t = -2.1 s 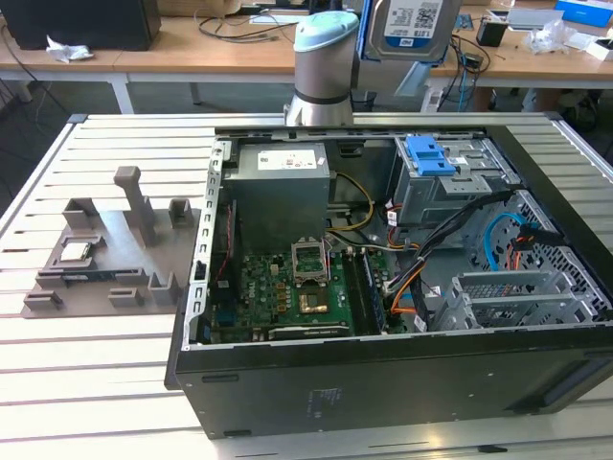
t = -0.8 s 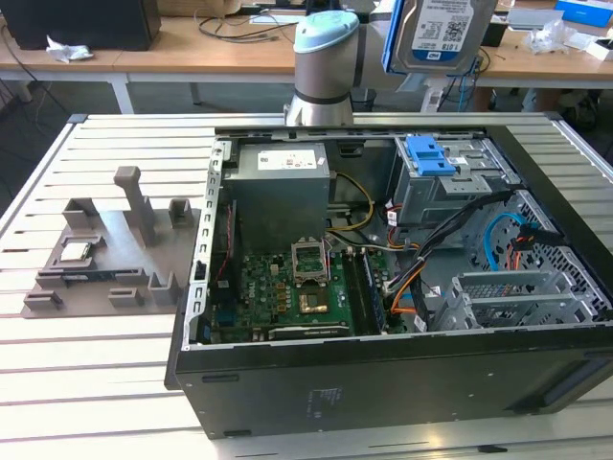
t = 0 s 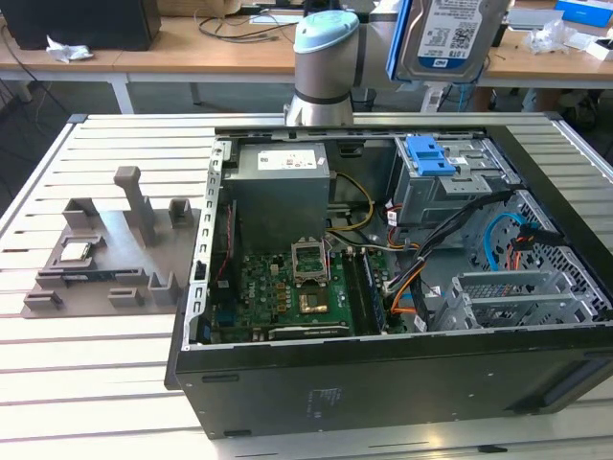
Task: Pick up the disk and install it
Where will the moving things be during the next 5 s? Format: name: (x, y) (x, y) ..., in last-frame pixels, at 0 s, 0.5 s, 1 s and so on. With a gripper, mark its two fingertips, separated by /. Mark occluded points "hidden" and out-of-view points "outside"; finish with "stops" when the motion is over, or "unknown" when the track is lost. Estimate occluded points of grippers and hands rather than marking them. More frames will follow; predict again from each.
hard disk in blue caddy: (451, 12) (457, 16) (463, 19) (469, 22) (475, 25) (481, 29) (486, 32) (491, 36) (497, 39) (503, 42) (509, 46)
black robot gripper: outside outside outside outside outside (480, 5)/(475, 0) (484, 8)/(479, 2) (490, 12)/(485, 5) (496, 15)/(490, 7) (502, 19)/(496, 10) (509, 23)/(502, 13)

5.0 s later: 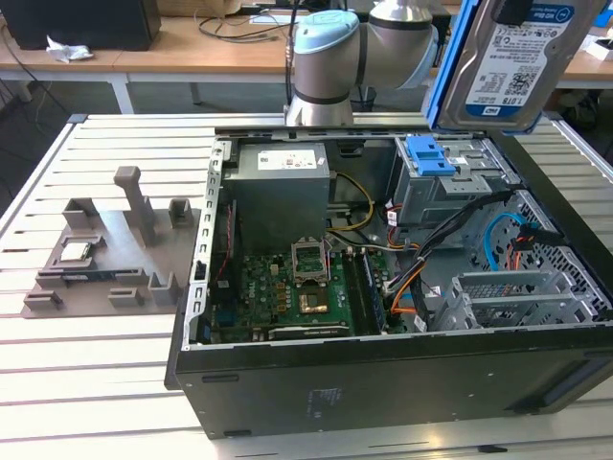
hard disk in blue caddy: (509, 46) (515, 51) (521, 56) (527, 60) (533, 65) (545, 75) (554, 81) (558, 86) (561, 92) (562, 101) (570, 121)
black robot gripper: (509, 23)/(502, 13) (516, 29)/(509, 18) (524, 34)/(516, 23) (531, 40)/(523, 28) (539, 46)/(531, 33) (553, 57)/(544, 44) (562, 64)/(553, 51) (566, 70)/(557, 56) (569, 76)/(560, 62) (571, 85)/(561, 71) (579, 111)/(570, 96)

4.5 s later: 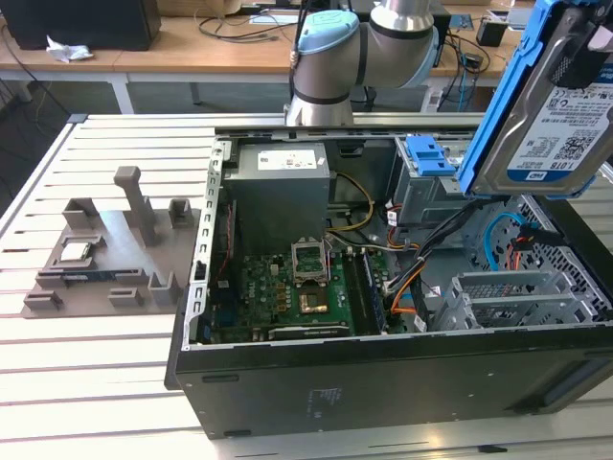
hard disk in blue caddy: (562, 101) (570, 121) (575, 140) (575, 157) (576, 173) (576, 190) (570, 204) (561, 214) (558, 219) stops
black robot gripper: (571, 85)/(561, 71) (579, 111)/(570, 96) (584, 134)/(574, 119) (583, 153)/(574, 138) (582, 172)/(573, 157) (582, 191)/(573, 175) (574, 205)/(565, 190) (564, 216)/(556, 201) (561, 223)/(553, 207) stops

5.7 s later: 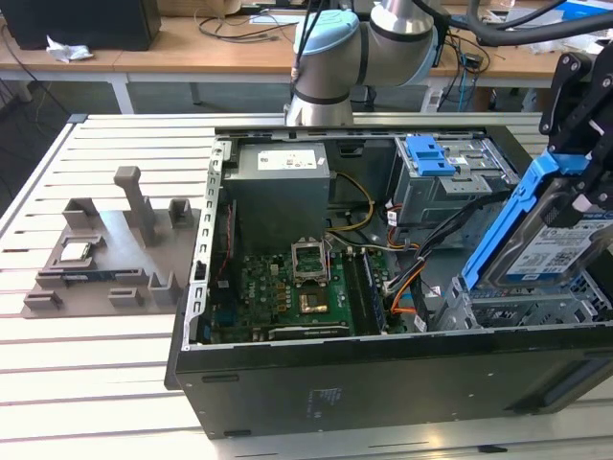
hard disk in blue caddy: (556, 221) (553, 224) (550, 228) (545, 235) (541, 242) (536, 248) (534, 251) (533, 252) (510, 288) (501, 303) (501, 303)
black robot gripper: (558, 224)/(551, 209) (555, 227)/(548, 212) (552, 232)/(544, 216) (547, 239)/(539, 223) (542, 245)/(534, 230) (536, 252)/(530, 237) (534, 255)/(527, 240) (533, 256)/(527, 241) (534, 257)/(519, 229) (530, 254)/(518, 231) (524, 248)/(520, 240)

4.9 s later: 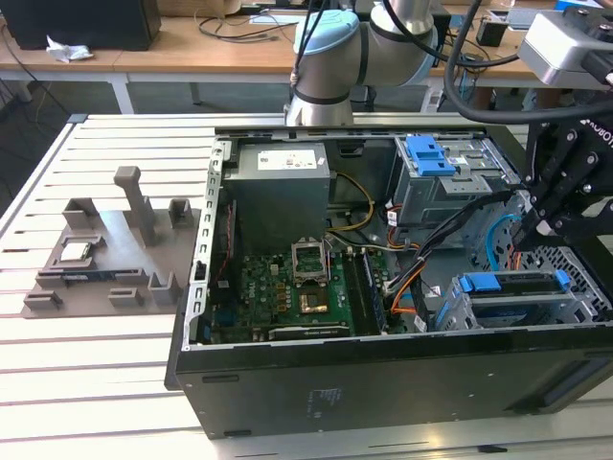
black robot gripper: (524, 248)/(520, 240) (524, 248)/(520, 240) (524, 248)/(520, 240) (524, 248)/(521, 240) (527, 246)/(524, 238) (535, 244)/(532, 236) (549, 243)/(545, 234) (553, 243)/(548, 229) (555, 243)/(547, 223) (556, 243)/(547, 218) (558, 243)/(546, 212)

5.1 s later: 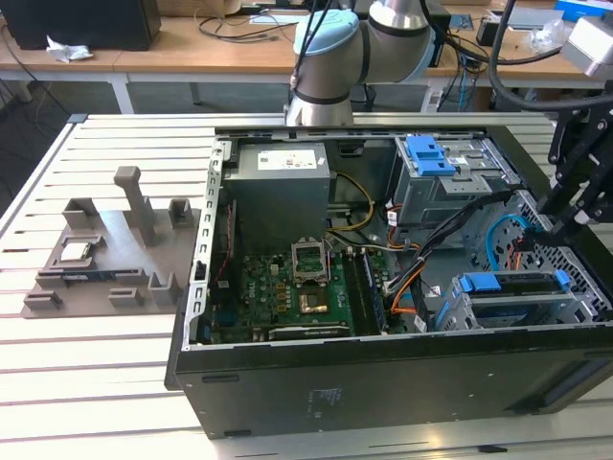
black cable connector: (539, 239) (539, 239) (539, 239) (539, 239) (538, 240) (543, 252) (545, 259) (543, 262) stops
black robot gripper: (558, 243)/(546, 211) (557, 246)/(543, 217) (555, 248)/(540, 224) (552, 248)/(539, 230) (547, 245)/(541, 236) (545, 258)/(540, 250) (543, 266)/(538, 257) (540, 267)/(535, 259) stops

